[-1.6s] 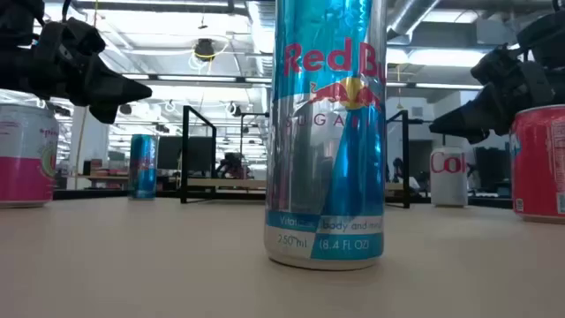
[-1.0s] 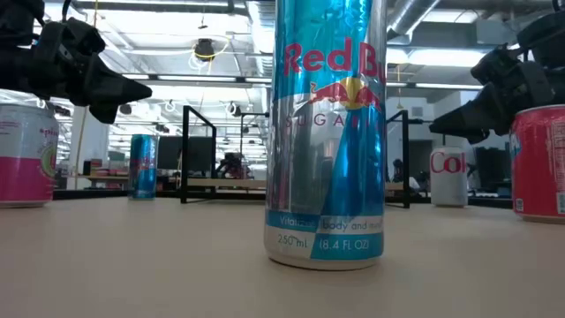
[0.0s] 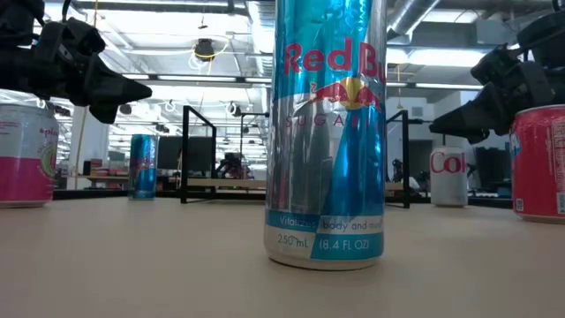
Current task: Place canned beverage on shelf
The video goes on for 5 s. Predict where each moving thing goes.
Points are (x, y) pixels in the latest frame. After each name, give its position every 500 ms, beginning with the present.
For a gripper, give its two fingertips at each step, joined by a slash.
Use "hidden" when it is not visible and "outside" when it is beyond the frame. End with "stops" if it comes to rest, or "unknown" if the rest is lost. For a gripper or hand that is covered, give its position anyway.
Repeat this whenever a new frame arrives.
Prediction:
robot's left gripper: (150, 93)/(150, 93) (150, 93)/(150, 93) (150, 93)/(150, 93) (153, 71)/(153, 71) (155, 69)/(155, 69) (154, 58)/(154, 58) (155, 59)/(153, 51) (155, 64)/(152, 51) (156, 71)/(153, 58) (156, 74)/(154, 63) (156, 78)/(154, 66)
robot's right gripper: (433, 144)/(429, 149) (433, 144)/(429, 149) (433, 144)/(429, 149) (425, 105)/(422, 111) (439, 27)/(434, 37) outside (329, 3)/(324, 11) (292, 77)/(290, 82) (284, 123)/(281, 126) (278, 147)/(276, 151) (284, 133)/(282, 138)

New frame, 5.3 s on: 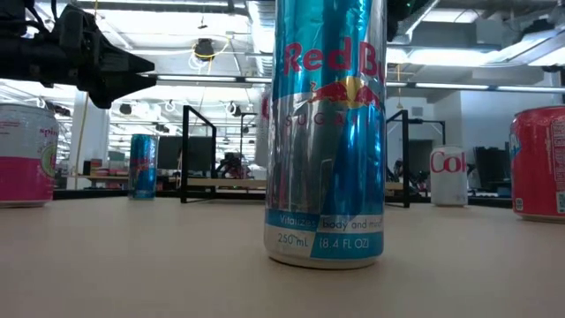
silver Diet Coke can: (275, 130) (250, 108) (229, 129) (234, 145) (239, 148) (240, 153) stops
robot's left gripper: (156, 81)/(154, 68) (156, 81)/(154, 68) (156, 81)/(154, 68) (156, 82)/(154, 69) (156, 82)/(154, 69) (156, 85)/(154, 71) (156, 85)/(154, 71) (156, 85)/(154, 72) (155, 89)/(154, 77) (154, 100)/(152, 89) (154, 99)/(152, 88)
robot's right gripper: (269, 93)/(269, 101) (249, 80)/(256, 87) (219, 100)/(227, 106) (228, 119)/(237, 124) (232, 121)/(241, 127) (232, 133)/(241, 138) (232, 133)/(243, 140) (235, 110)/(245, 118) (324, 73)/(331, 85) (408, 96)/(417, 106) (435, 132)/(450, 139)

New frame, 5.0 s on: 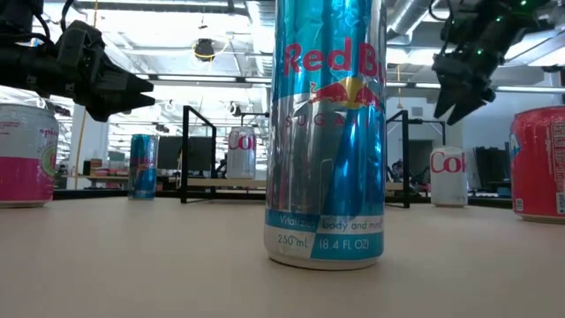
silver Diet Coke can: (448, 177) (448, 177) (448, 176) (448, 176) (447, 176) (451, 177) (452, 177) (453, 171) (453, 163) (454, 159) hidden
robot's right gripper: (435, 132)/(450, 139) (435, 151)/(452, 154) (437, 167)/(455, 168) (439, 165)/(454, 167) (439, 160)/(453, 162) (442, 159)/(452, 160) (438, 158)/(452, 159) (439, 174)/(458, 178) (440, 194)/(457, 196) (433, 135)/(446, 136) (350, 55)/(358, 61)

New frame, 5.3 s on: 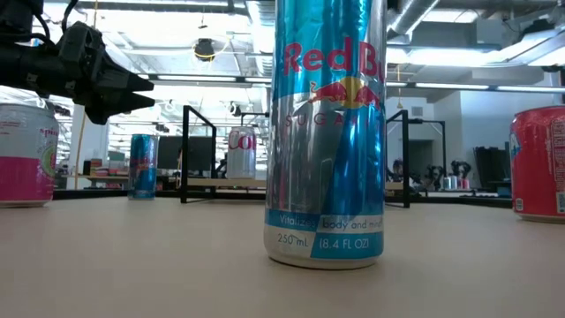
robot's right gripper: (297, 93)/(302, 97) (295, 147)/(298, 152) (298, 155)/(301, 160) (306, 151)/(308, 157) (308, 149)/(310, 156) (300, 144)/(303, 154) (297, 144)/(300, 154) (283, 141)/(288, 150) (290, 146)/(298, 153) (290, 149)/(300, 152) (303, 151)/(310, 155)

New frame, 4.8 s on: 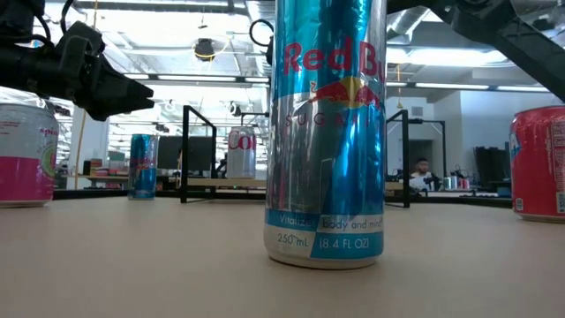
silver Diet Coke can: hidden hidden hidden hidden hidden (259, 148) (244, 148) (237, 148) stops
robot's left gripper: (153, 103)/(152, 95) (153, 103)/(153, 95) (152, 104)/(154, 96) (152, 104)/(154, 96) (152, 104)/(154, 97) (152, 104)/(154, 97) (152, 104)/(154, 97) (152, 104)/(154, 97) (152, 104)/(154, 97) (134, 71)/(132, 54) (115, 67)/(110, 51)
robot's right gripper: (295, 150)/(303, 153) (328, 155)/(331, 157) (348, 156)/(349, 156) (329, 158)/(329, 158) (307, 164)/(307, 164) (276, 153)/(276, 153) (255, 140)/(255, 140) (252, 135)/(252, 135) (252, 133)/(252, 133) (288, 90)/(288, 90) (318, 78)/(318, 78)

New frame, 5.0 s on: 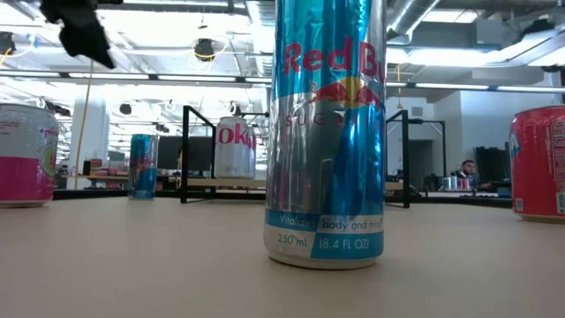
pink and white Spindrift can: (23, 155) (23, 155) (23, 155) (23, 155) (25, 155) (85, 125) (172, 79) hidden hidden hidden hidden
robot's left gripper: (115, 67)/(110, 51) (74, 87)/(67, 74) (56, 104)/(39, 88) (56, 114)/(37, 105) (34, 138)/(10, 132) (78, 112)/(62, 99) (250, 77)/(234, 68) (290, 120)/(279, 121) (291, 127)/(278, 126) (281, 115)/(271, 119) (247, 50)/(242, 43)
robot's right gripper: (318, 78)/(318, 78) (315, 87)/(315, 88) (315, 87)/(315, 87) (315, 87)/(315, 87) (317, 89)/(317, 89) (327, 92)/(327, 92) (358, 71)/(358, 71) (377, 90)/(376, 90) (377, 99)/(377, 99) (372, 93)/(372, 94) (322, 107)/(322, 107)

